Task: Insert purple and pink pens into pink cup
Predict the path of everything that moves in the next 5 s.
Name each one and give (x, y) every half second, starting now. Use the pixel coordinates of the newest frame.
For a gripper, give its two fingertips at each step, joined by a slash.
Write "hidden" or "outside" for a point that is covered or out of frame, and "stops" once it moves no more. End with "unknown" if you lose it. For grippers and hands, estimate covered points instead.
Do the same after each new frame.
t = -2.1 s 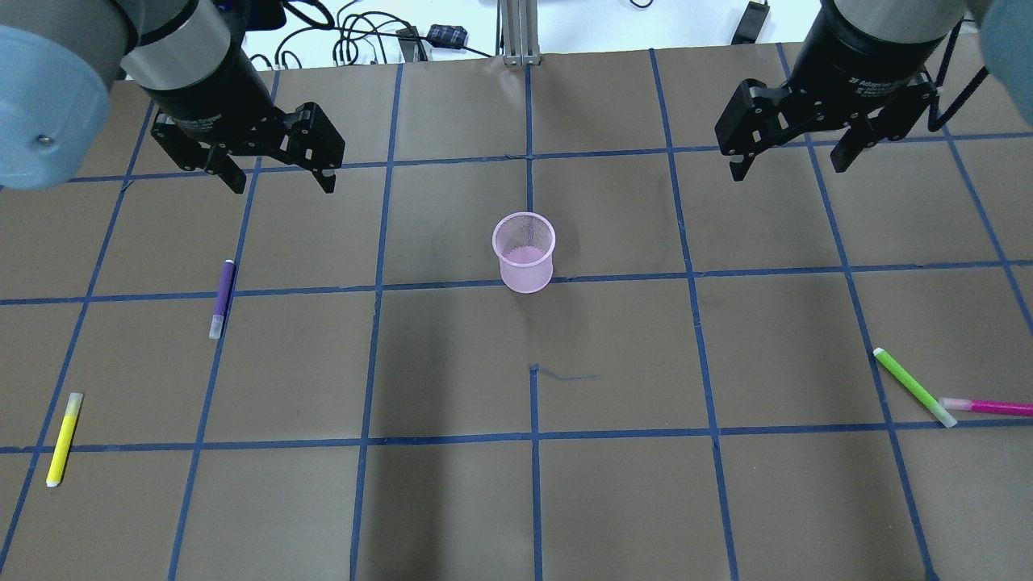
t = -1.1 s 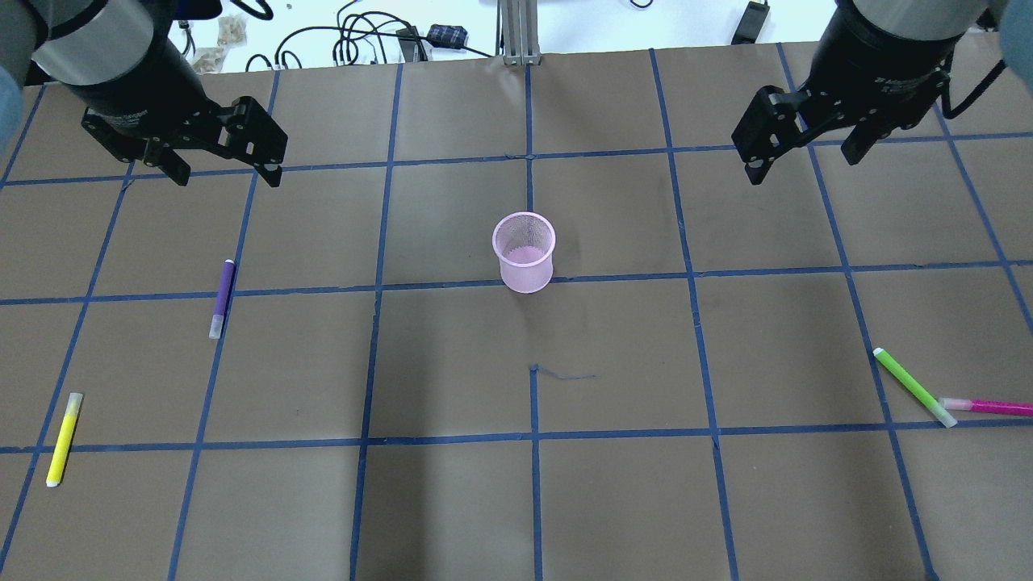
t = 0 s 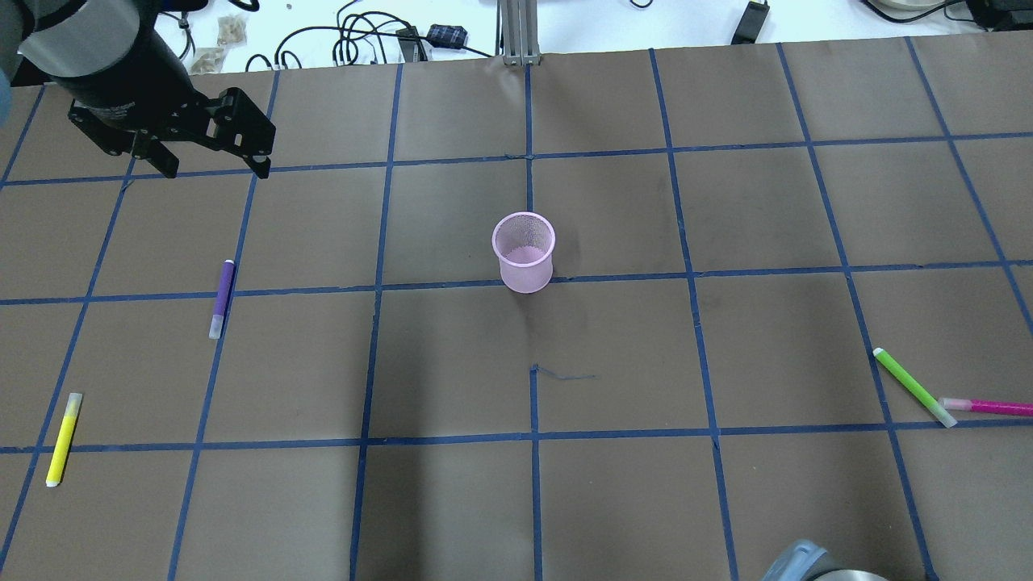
robot's left gripper: (181, 172)/(266, 172) (182, 176)/(265, 176) (178, 176)/(262, 175) (182, 212)/(262, 209) (177, 234)/(242, 238) (187, 252)/(238, 266) (188, 264)/(236, 278) (194, 267)/(240, 278) (202, 265)/(242, 273) (211, 267)/(244, 273) (223, 268)/(243, 271)

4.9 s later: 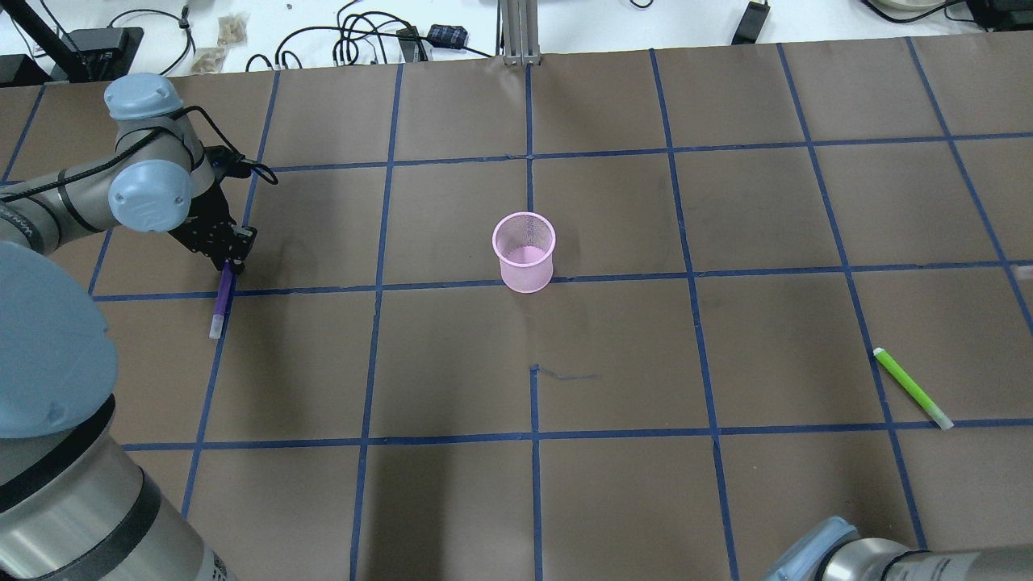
purple pen: (221, 299) (218, 299) (211, 282) (207, 265) (204, 258) (201, 251) (224, 235) (336, 191) (428, 166) (476, 187) (518, 205)
pink pen: hidden (954, 213) (701, 197) (583, 202) (563, 220) (544, 239) (529, 253) stops
robot's left gripper: (221, 268)/(244, 271) (228, 268)/(238, 270) (224, 250)/(233, 252) (218, 229)/(228, 230) (217, 218)/(227, 219) (210, 210)/(221, 212) (213, 200)/(224, 201) (300, 153)/(311, 152) (419, 121)/(430, 116) (467, 154)/(476, 148) (493, 169)/(503, 163)
robot's right gripper: outside (970, 202)/(966, 189) (725, 194)/(726, 182) (603, 192)/(605, 181) (585, 198)/(587, 188) (569, 223)/(571, 201) (595, 180)/(607, 117) (678, 113)/(733, 60) (725, 125)/(810, 97) (737, 102)/(824, 80) (729, 103)/(815, 82)

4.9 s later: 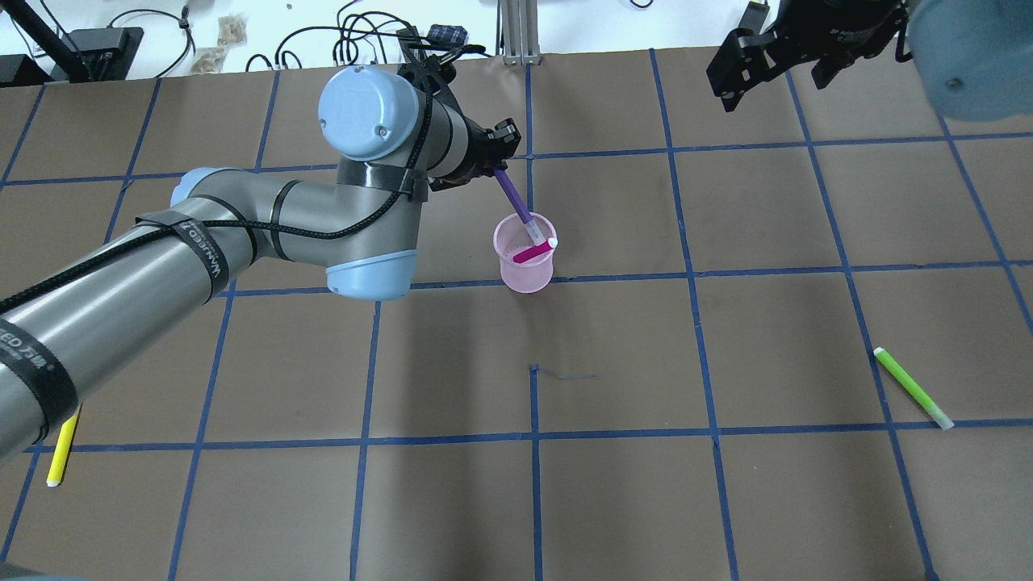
purple pen: (520, 205) (507, 206) (499, 208) (502, 213) (504, 218) (507, 223) (511, 230) (515, 236) stops
robot's left gripper: (492, 168)/(502, 162) (484, 167)/(494, 161) (476, 167)/(486, 163) (475, 172)/(485, 168) (479, 179)/(489, 174) (481, 185)/(494, 179) (463, 187)/(511, 165) (395, 171)/(455, 150) (259, 179)/(332, 176) (222, 175)/(303, 178) (224, 169)/(304, 171)
robot's right gripper: (730, 103)/(815, 82) (726, 101)/(811, 79) (723, 100)/(808, 78) (721, 97)/(806, 75) (725, 92)/(812, 73) (735, 130)/(828, 130) (734, 136)/(828, 139) stops

